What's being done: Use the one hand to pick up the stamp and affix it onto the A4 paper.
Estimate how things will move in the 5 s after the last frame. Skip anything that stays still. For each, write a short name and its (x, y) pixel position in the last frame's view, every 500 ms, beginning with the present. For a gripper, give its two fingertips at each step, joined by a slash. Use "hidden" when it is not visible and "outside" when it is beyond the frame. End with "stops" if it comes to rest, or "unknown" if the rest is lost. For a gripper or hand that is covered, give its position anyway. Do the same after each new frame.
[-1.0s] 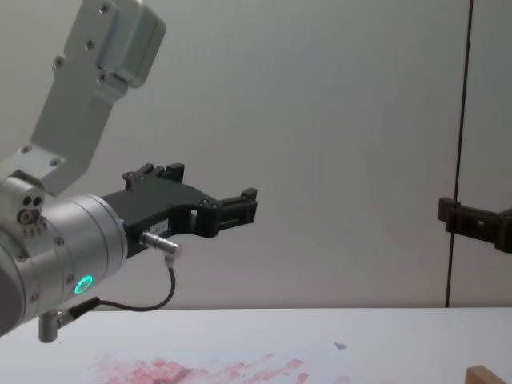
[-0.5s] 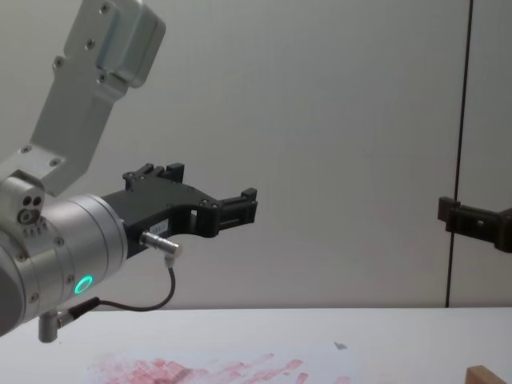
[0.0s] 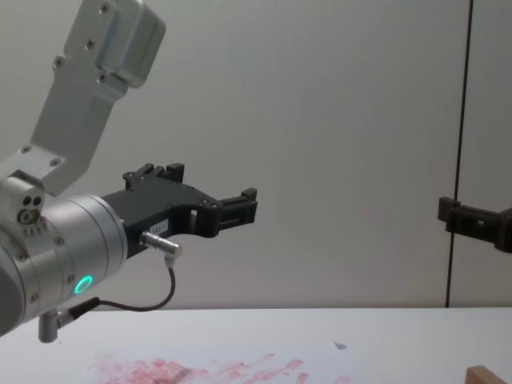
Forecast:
wooden stamp: (487, 382) (487, 382) (487, 382) (487, 382) (487, 382) (484, 382) (481, 382) (455, 364) (413, 332) (371, 301) hidden
right gripper: (443, 210)/(510, 200) (469, 230)/(510, 222) (504, 302)/(510, 293) (494, 353)/(510, 345) (471, 380)/(510, 375) (469, 381)/(502, 377) (467, 382)/(493, 380) (442, 363)/(464, 359) (400, 328)/(422, 322) (359, 294)/(379, 286) (315, 324)/(334, 318)

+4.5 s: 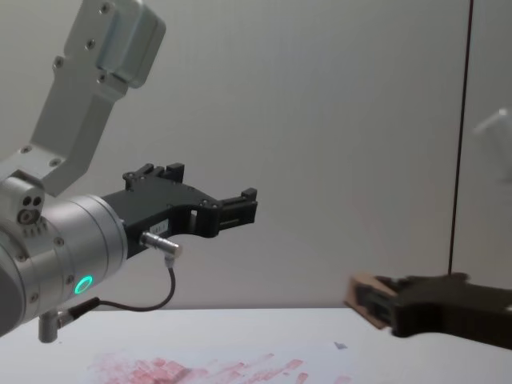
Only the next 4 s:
wooden stamp: (371, 301) hidden hidden hidden (265, 343) (346, 286) (431, 298) (462, 335) (486, 366)
right gripper: (359, 294)/(379, 286) (315, 324)/(334, 318) (271, 354)/(289, 351) (226, 382)/(244, 382) (256, 339)/(275, 330) (336, 279)/(356, 272) (421, 290)/(440, 283) (452, 330)/(472, 322) (477, 362)/(497, 354)

